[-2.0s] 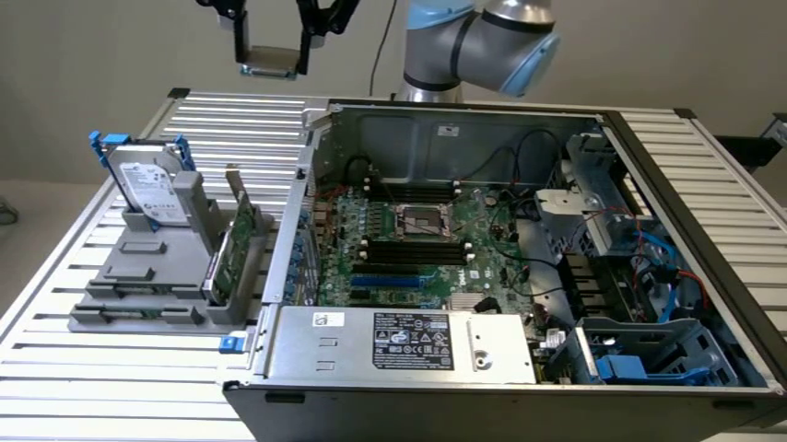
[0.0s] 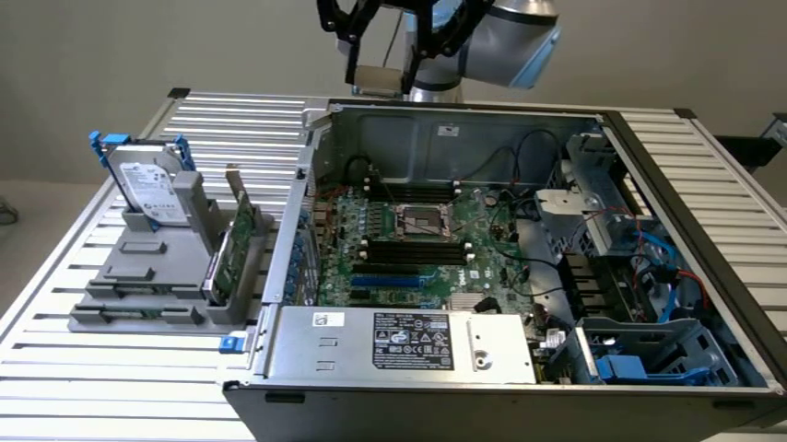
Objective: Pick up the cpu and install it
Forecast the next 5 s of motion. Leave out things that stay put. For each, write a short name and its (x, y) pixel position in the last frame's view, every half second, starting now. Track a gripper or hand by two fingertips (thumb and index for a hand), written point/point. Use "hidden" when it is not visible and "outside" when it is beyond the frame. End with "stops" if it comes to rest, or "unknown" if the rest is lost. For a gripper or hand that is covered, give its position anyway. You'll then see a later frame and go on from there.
square silver CPU: (378, 82) (401, 89) (424, 95) (448, 102) (453, 104) (453, 105) (451, 107) (448, 112) (445, 116) (443, 119) (441, 122)
gripper: (403, 86)/(355, 77) (426, 93)/(380, 85) (448, 99)/(404, 92) (468, 105)/(426, 98) (476, 108)/(435, 101) (472, 108)/(433, 101) (469, 110)/(431, 103) (465, 114)/(427, 107) (462, 118)/(425, 112) (461, 120)/(425, 115) (456, 122)/(419, 118)

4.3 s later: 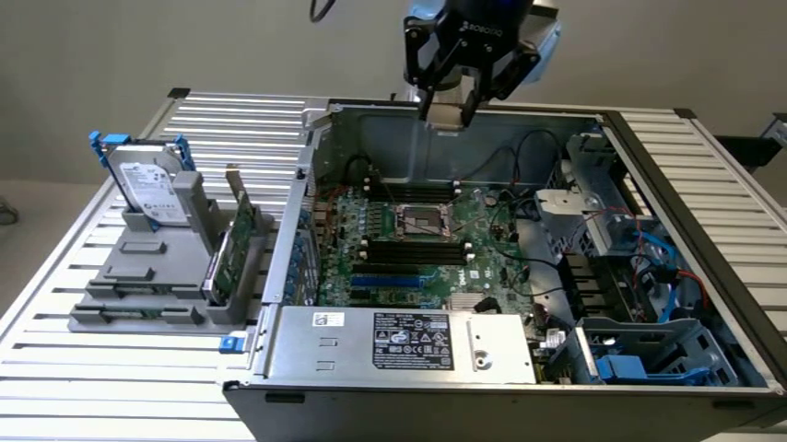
square silver CPU: (444, 118) (442, 121) (440, 124) (439, 128) (438, 130) (438, 130) (438, 130) (438, 130) (437, 135) (437, 140) (437, 145)
gripper: (462, 120)/(425, 114) (459, 121)/(422, 117) (455, 124)/(419, 120) (454, 130)/(419, 126) (454, 133)/(419, 129) (454, 133)/(419, 129) (454, 133)/(419, 129) (454, 133)/(419, 129) (454, 137)/(419, 133) (453, 142)/(419, 139) (453, 146)/(419, 144)

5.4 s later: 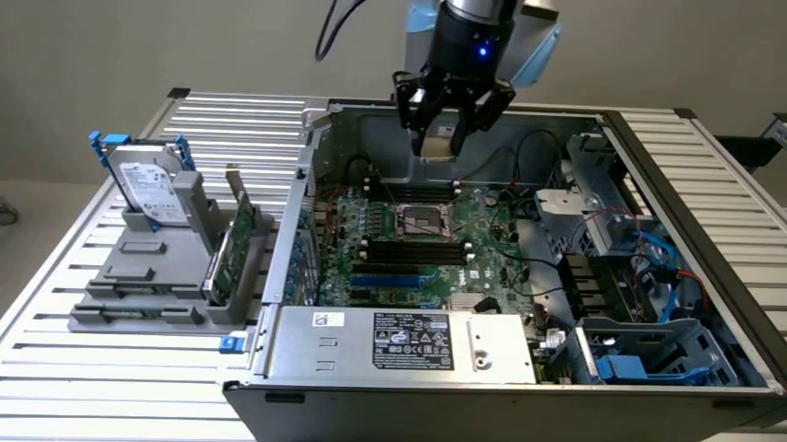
square silver CPU: (437, 149) (436, 154) (435, 159) (434, 165) (434, 170) (434, 176) (434, 182) (434, 188) (434, 193) (434, 196) (435, 199)
gripper: (451, 150)/(418, 150) (450, 154)/(418, 156) (448, 158)/(418, 161) (447, 161)/(418, 167) (445, 165)/(418, 172) (444, 168)/(419, 178) (443, 172)/(420, 184) (440, 181)/(423, 196) (439, 185)/(424, 201) (439, 188)/(427, 205) (438, 189)/(429, 207)

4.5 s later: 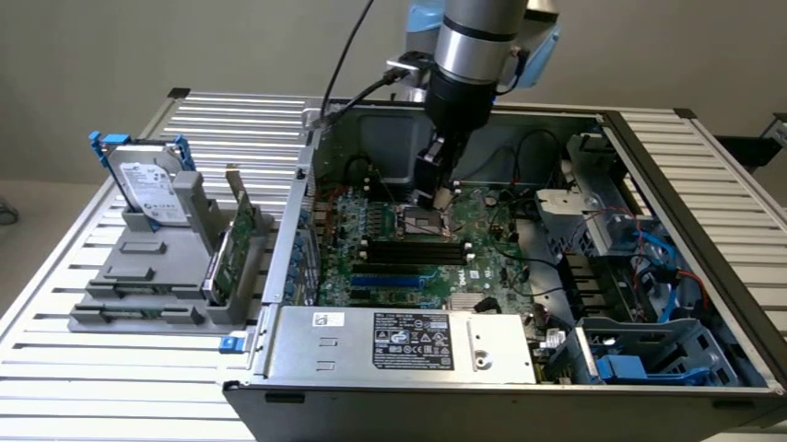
gripper: (439, 188)/(427, 205) (438, 189)/(429, 207) (438, 189)/(432, 209) (439, 191)/(434, 211) (439, 193)/(437, 213) (439, 194)/(438, 214) (439, 194)/(439, 214) (439, 195)/(439, 215) (437, 195)/(439, 216) (432, 195)/(433, 216) (426, 196)/(427, 217)

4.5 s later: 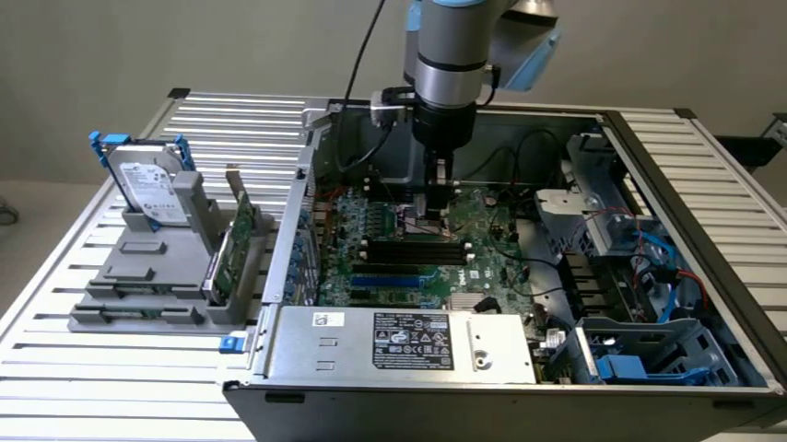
hand on the right: outside outside outside outside outside outside outside outside outside (177, 28)/(189, 34) (280, 38)/(288, 44)

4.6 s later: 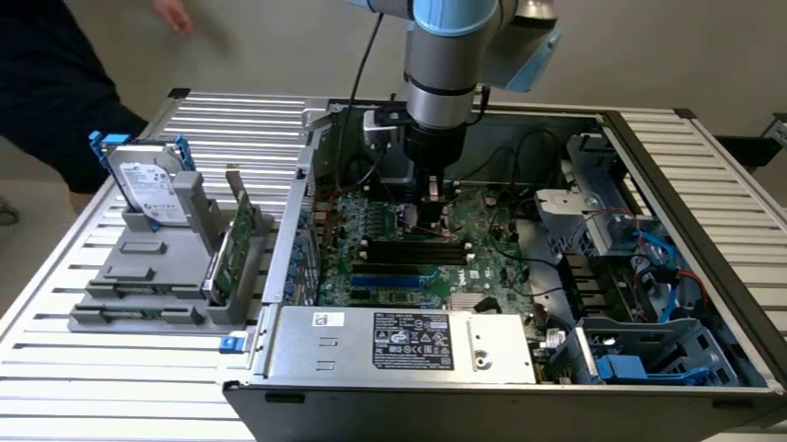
hand on the right: (177, 28)/(189, 34) (305, 40)/(313, 47) (433, 52)/(437, 60) (561, 64)/(560, 72) (673, 58)/(667, 66) outside outside outside outside outside outside

